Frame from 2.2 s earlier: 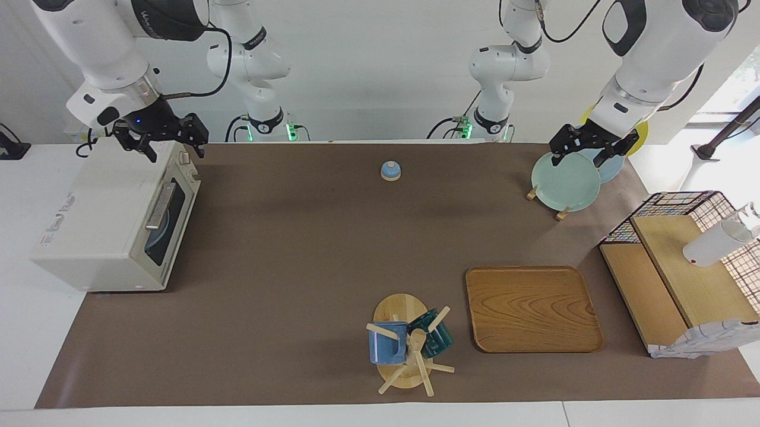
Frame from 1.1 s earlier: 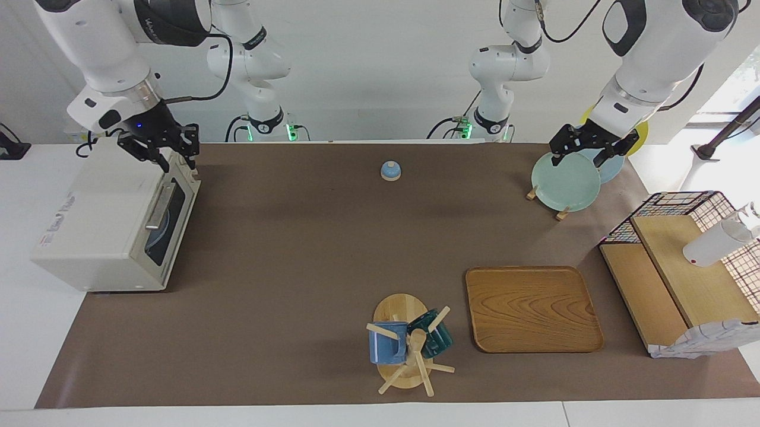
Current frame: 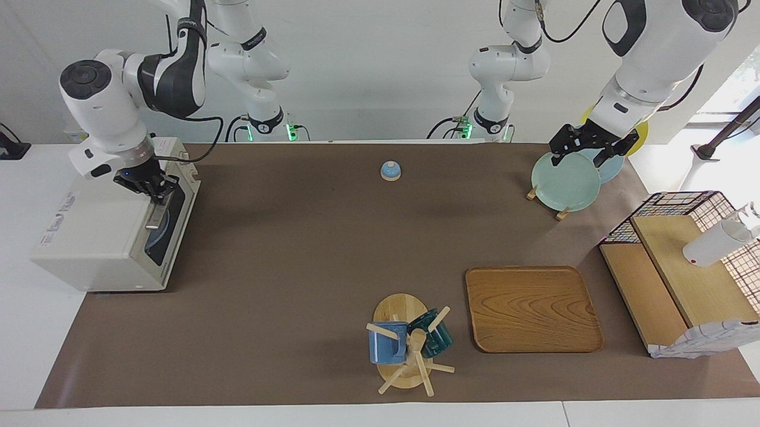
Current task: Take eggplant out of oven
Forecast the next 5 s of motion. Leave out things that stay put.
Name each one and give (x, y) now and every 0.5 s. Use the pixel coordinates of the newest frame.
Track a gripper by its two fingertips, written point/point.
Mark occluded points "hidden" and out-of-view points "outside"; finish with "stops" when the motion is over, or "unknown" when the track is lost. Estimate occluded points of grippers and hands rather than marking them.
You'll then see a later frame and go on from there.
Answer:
toaster oven door: (170, 224) (171, 224) (191, 233) (199, 237) (207, 239) stops
dark purple eggplant: hidden hidden (150, 227) (158, 227) (167, 228) stops
robot's right gripper: (161, 203)/(162, 203) (166, 204)/(166, 204) (214, 219)/(214, 219) (234, 236)/(234, 236) (240, 244)/(241, 244) (248, 245)/(249, 245) (228, 227)/(242, 228) (189, 208)/(217, 209) (201, 223)/(215, 223) (201, 227)/(221, 226) (190, 226)/(210, 225)

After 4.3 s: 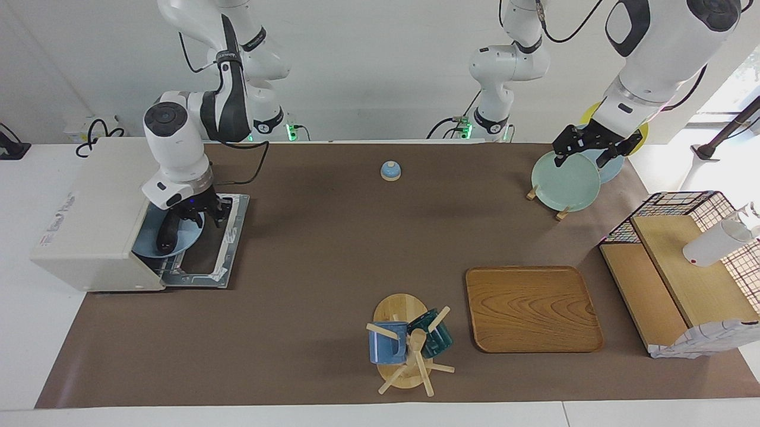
light blue plate: (170, 228) (170, 228) (170, 228) (171, 228) (213, 221) (262, 209) (363, 213) (388, 218) (397, 223) stops
dark purple eggplant: (169, 228) (169, 228) (169, 228) (170, 228) (200, 221) (247, 210) (349, 213) (374, 218) (387, 222) (399, 225) (396, 224)
robot's left gripper: (558, 164)/(597, 165) (558, 165)/(597, 165) (558, 165)/(597, 165) (558, 165)/(597, 165) (558, 165)/(597, 165) (559, 167)/(598, 167) (564, 168)/(603, 167) (571, 170)/(610, 168) (570, 171)/(608, 170) (568, 172)/(606, 171) (506, 188)/(544, 188)
robot's right gripper: (201, 226)/(220, 226) (196, 227)/(216, 225) (194, 228)/(205, 228) (207, 226)/(208, 226) (248, 212)/(249, 212) (337, 193)/(338, 193) (409, 201)/(410, 201) (421, 220)/(421, 220) (423, 223)/(431, 223) (395, 214)/(403, 215) (284, 211)/(284, 211)

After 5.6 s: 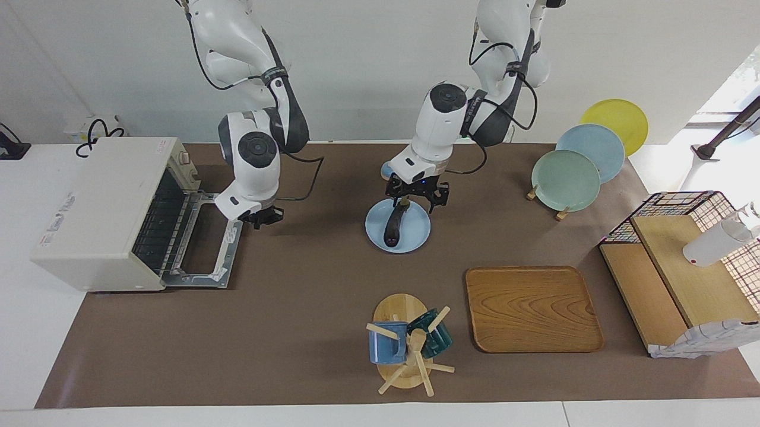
toaster oven door: (208, 240) (208, 240) (208, 240) (208, 240) (202, 238) (187, 231) (175, 225) stops
dark purple eggplant: (394, 224) (394, 225) (397, 226) (424, 228) (507, 249) (553, 275) (556, 298) (549, 305) (543, 305) stops
robot's left gripper: (395, 207)/(427, 213) (379, 218)/(408, 225) (383, 224)/(404, 228) (415, 226)/(426, 227) (496, 245)/(508, 244) (556, 272)/(567, 270) (540, 299)/(551, 297) (533, 303)/(544, 302) (539, 297)/(572, 293) (567, 230)/(604, 224) (568, 164)/(606, 158)
robot's right gripper: (256, 227)/(256, 227) (251, 232)/(251, 232) (244, 238)/(244, 238) (242, 239)/(243, 239) (233, 228)/(233, 228) (211, 215)/(211, 215) (175, 202)/(176, 202) (162, 178)/(164, 178) (167, 166)/(201, 165) (173, 170)/(215, 166) (171, 169)/(213, 166)

